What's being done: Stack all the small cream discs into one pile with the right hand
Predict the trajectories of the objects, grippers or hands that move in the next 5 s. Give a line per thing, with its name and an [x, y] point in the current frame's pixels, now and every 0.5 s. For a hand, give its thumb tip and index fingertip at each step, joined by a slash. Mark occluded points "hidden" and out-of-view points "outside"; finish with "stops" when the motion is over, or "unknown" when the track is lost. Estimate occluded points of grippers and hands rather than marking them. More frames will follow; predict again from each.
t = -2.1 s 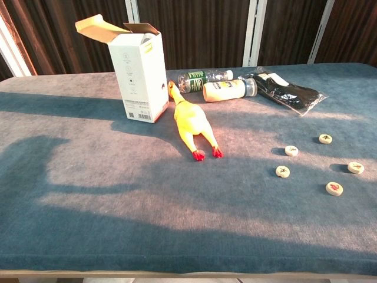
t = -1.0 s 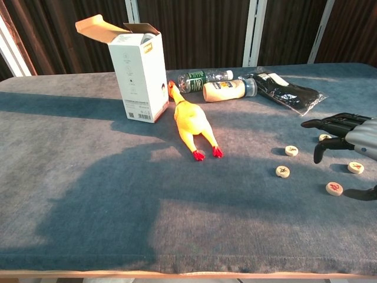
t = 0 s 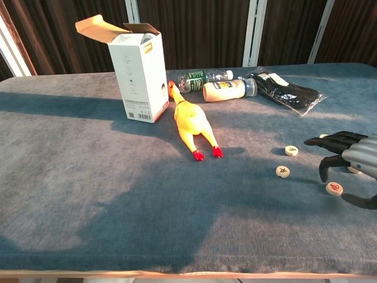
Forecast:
cream disc with red character: [334, 189] [336, 189] [347, 176] [365, 160] [361, 163] [359, 164] [358, 164] hidden hidden hidden [358, 164]
cream disc with black character: [283, 172] [283, 172] [283, 172] [283, 172] [283, 172] [283, 172] [283, 172] [283, 172] [285, 171] [306, 163] [367, 156]
black and silver robot hand: [343, 196]/[324, 180] [340, 196]/[326, 185] [350, 184]/[338, 171] [367, 168]/[356, 156] [363, 170]/[352, 157] [362, 171]/[343, 152] [323, 168]/[305, 149] [295, 173]/[280, 159] [290, 176]/[279, 166] [311, 169]/[300, 158] [374, 163]/[360, 151]

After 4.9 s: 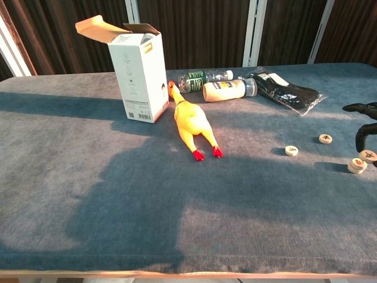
cream disc with black character: [292, 151] [292, 151] [292, 151] [292, 151] [292, 151] [292, 151] [292, 151] [293, 149] [309, 141] [364, 150] [369, 151]
black and silver robot hand: [374, 163]/[361, 151] [373, 162]/[360, 150] [369, 165]/[357, 153] [369, 167]/[350, 150] [355, 149]/[338, 131] [311, 143]/[297, 128] [299, 154]/[288, 142] [297, 155]/[288, 145] [312, 148]/[302, 138] [369, 157]/[355, 146] [373, 158]/[360, 147]

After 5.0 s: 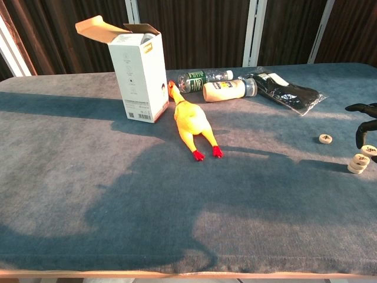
cream disc with black character: [369, 151] [365, 155] stops
cream disc with black character: [325, 139] [325, 139] [325, 139] [325, 139] [325, 139] [325, 139] [325, 139] [326, 139] [344, 146] [375, 145] [370, 148]
black and silver robot hand: [373, 158]/[360, 147] [369, 162]/[356, 150] [371, 153]/[356, 139] [363, 131]/[350, 116] [341, 134]/[330, 119] [332, 142]/[321, 129] [327, 145]/[319, 135] [327, 145]/[320, 135] [346, 154]/[337, 143] [376, 153]/[371, 141] [372, 155]/[362, 144]

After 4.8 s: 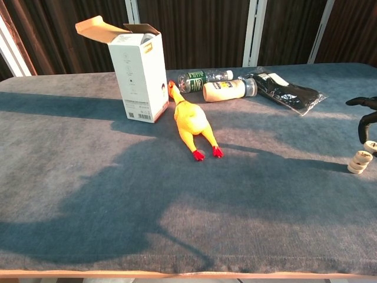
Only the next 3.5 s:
cream disc with black character: [372, 147] [366, 150] stops
black and silver robot hand: [374, 154]/[364, 143] [369, 157]/[358, 146] [371, 156]/[356, 142] [366, 159]/[349, 144] [368, 165]/[350, 149] [372, 163]/[352, 144] [373, 160]/[349, 138] outside

